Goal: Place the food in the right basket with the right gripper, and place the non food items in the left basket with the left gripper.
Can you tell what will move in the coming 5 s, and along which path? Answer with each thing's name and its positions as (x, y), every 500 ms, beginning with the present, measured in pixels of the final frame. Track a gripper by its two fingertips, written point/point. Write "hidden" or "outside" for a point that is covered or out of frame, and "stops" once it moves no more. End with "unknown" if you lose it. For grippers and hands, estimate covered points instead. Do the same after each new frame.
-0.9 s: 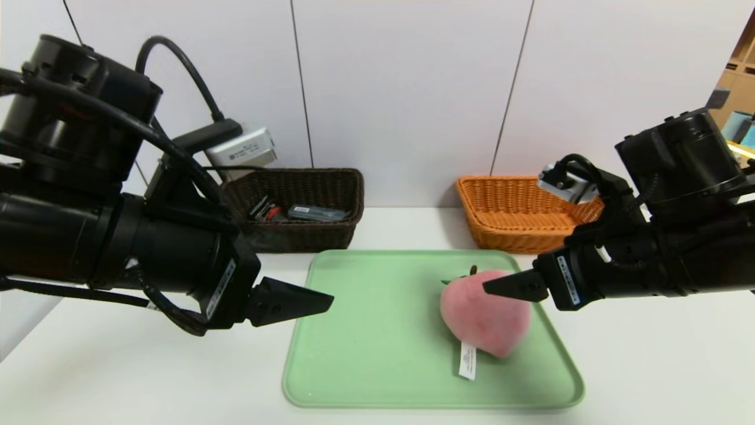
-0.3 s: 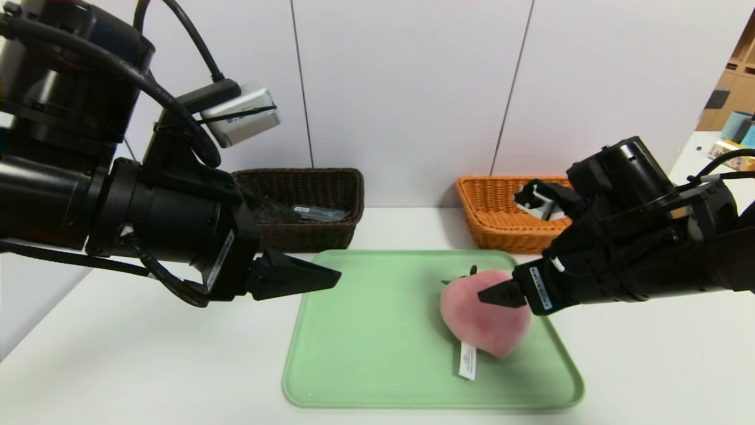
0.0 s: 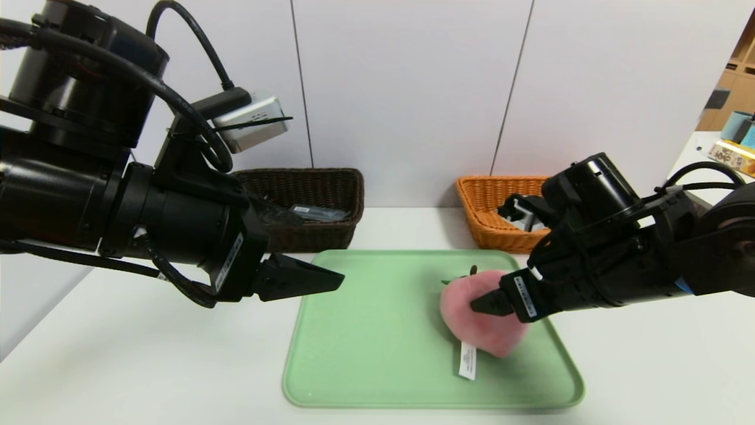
pink plush peach: (485, 312) (482, 314) (479, 308) (489, 267) (517, 205) (538, 169) (545, 171) (548, 184) (548, 197) (549, 210) (549, 211)
robot's left gripper: (298, 222)/(339, 274) (302, 228)/(344, 279) (302, 230)/(343, 282) (299, 230)/(340, 283) (297, 233)/(338, 286) (299, 235)/(340, 289) (301, 239)/(342, 292) (300, 244)/(340, 297) (300, 243)/(341, 295) (301, 240)/(342, 293) (281, 204)/(327, 248)
robot's right gripper: (473, 297)/(523, 277) (462, 313)/(510, 291) (473, 301)/(496, 291) (486, 260)/(504, 254) (521, 186)/(541, 183) (541, 155)/(560, 154) (546, 164)/(564, 162) (542, 176)/(569, 174) (534, 180)/(574, 177) (532, 178)/(577, 175) (540, 163)/(589, 160)

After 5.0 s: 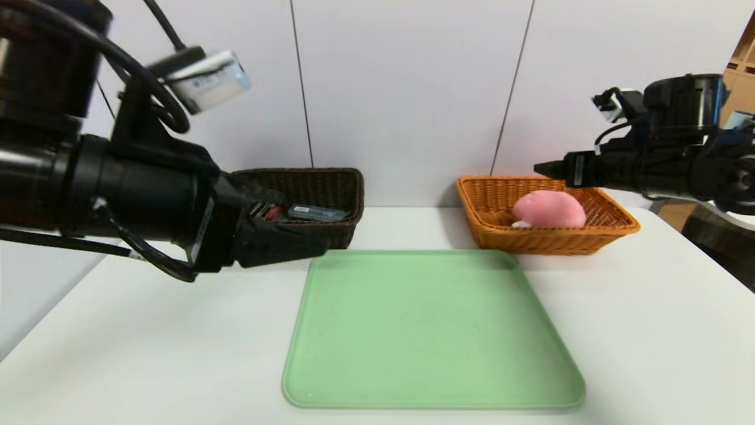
robot's left gripper: (281, 204)/(327, 248) (173, 137)/(234, 169) outside/(66, 190) outside outside outside outside outside outside outside outside
robot's right gripper: (540, 163)/(589, 160) (589, 136)/(649, 134) (674, 155)/(747, 153) outside outside outside outside outside outside outside outside

